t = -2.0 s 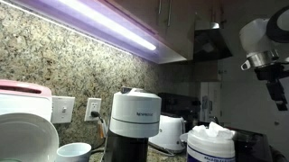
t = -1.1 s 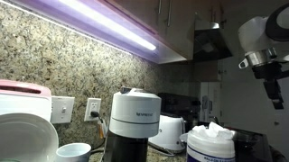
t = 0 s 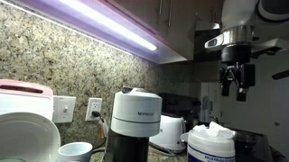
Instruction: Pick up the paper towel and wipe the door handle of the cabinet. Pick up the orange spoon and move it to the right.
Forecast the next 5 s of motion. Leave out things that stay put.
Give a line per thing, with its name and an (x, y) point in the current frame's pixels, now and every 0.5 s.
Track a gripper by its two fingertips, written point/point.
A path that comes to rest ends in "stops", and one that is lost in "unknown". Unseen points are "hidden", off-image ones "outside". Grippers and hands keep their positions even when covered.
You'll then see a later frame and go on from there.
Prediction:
white paper towel: (214, 131) (214, 131) (214, 131) (214, 131) (213, 131) (211, 131) (208, 127) (199, 103) (193, 59) (195, 46) (197, 33)
gripper: (225, 96)/(240, 101) (212, 107)/(225, 114) (212, 111)/(226, 117) (213, 106)/(227, 110) (210, 123)/(222, 134) (209, 127)/(218, 139) (208, 128)/(209, 131) (200, 104)/(200, 104) (195, 57)/(195, 57) (202, 37)/(202, 37) (203, 30)/(203, 30)

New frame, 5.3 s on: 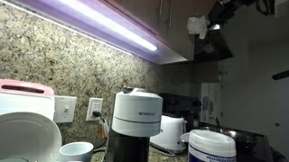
white paper towel: (198, 26) (197, 24) (195, 17) (190, 2) (184, 2) (179, 3) (178, 2) (175, 3) (177, 8) (175, 11) (169, 13)
gripper: (201, 29)/(201, 29) (201, 30)/(201, 30) (198, 20)/(197, 20) outside outside (184, 4)/(183, 4) (184, 4)/(183, 4) (180, 5)/(180, 5) (182, 13)/(182, 12) (181, 14)/(181, 14) (173, 16)/(173, 16)

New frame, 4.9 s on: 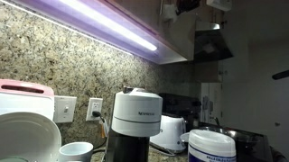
white paper towel: (170, 13) (167, 14) (166, 13) (166, 13) hidden hidden hidden (173, 19) (174, 21) (175, 10) (179, 6)
gripper: (175, 15)/(175, 15) (170, 21)/(170, 21) (170, 21)/(170, 21) (171, 13)/(171, 13) outside outside (174, 9)/(173, 9) (173, 23)/(173, 23) (175, 29)/(174, 29) (177, 14)/(176, 14) (184, 9)/(184, 9)

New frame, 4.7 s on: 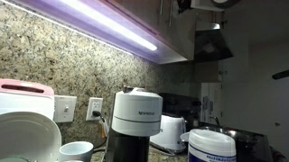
white paper towel: (177, 7) (181, 5) (189, 5) (200, 16) (197, 36) (190, 57) (184, 79) (183, 81) (191, 100) (223, 121) (219, 127)
gripper: (180, 13)/(179, 13) (185, 7)/(185, 7) (192, 9)/(192, 9) (206, 14)/(206, 15) (199, 43)/(198, 43) (191, 71)/(190, 71) (189, 78)/(189, 78) (188, 79)/(188, 79) (189, 98)/(190, 98) (228, 121)/(229, 121) (214, 128)/(214, 128)

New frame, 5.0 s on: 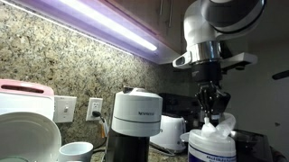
white paper towel: (219, 127) (194, 126) (196, 126) (208, 128) (218, 131) (215, 130) (213, 130) (211, 130) stops
disinfectant wipes canister: (211, 147) (202, 146) (203, 146) (208, 147) (212, 147) (209, 147) (207, 147) stops
gripper: (214, 128)/(214, 128) (185, 130)/(186, 131) (188, 130)/(188, 130) (204, 132)/(204, 132) (206, 136)/(211, 138) (198, 132)/(215, 138) (192, 121)/(213, 128) (186, 114)/(203, 121) (176, 105)/(188, 113) (181, 111)/(197, 118) (189, 115)/(205, 124)

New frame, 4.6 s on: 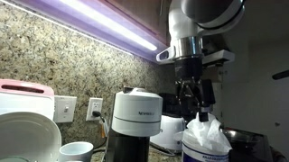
disinfectant wipes canister: (205, 147) (205, 147) (205, 147) (205, 147) (205, 147) (205, 147) (205, 147) (204, 147) (198, 146) stops
gripper: (184, 113)/(201, 121) (190, 116)/(205, 125) (188, 118)/(203, 127) (183, 96)/(197, 103) (189, 94)/(198, 100) (207, 119)/(214, 129) (215, 141)/(228, 152) (210, 145)/(224, 157) (203, 141)/(216, 152) (204, 142)/(217, 153) (209, 152)/outside

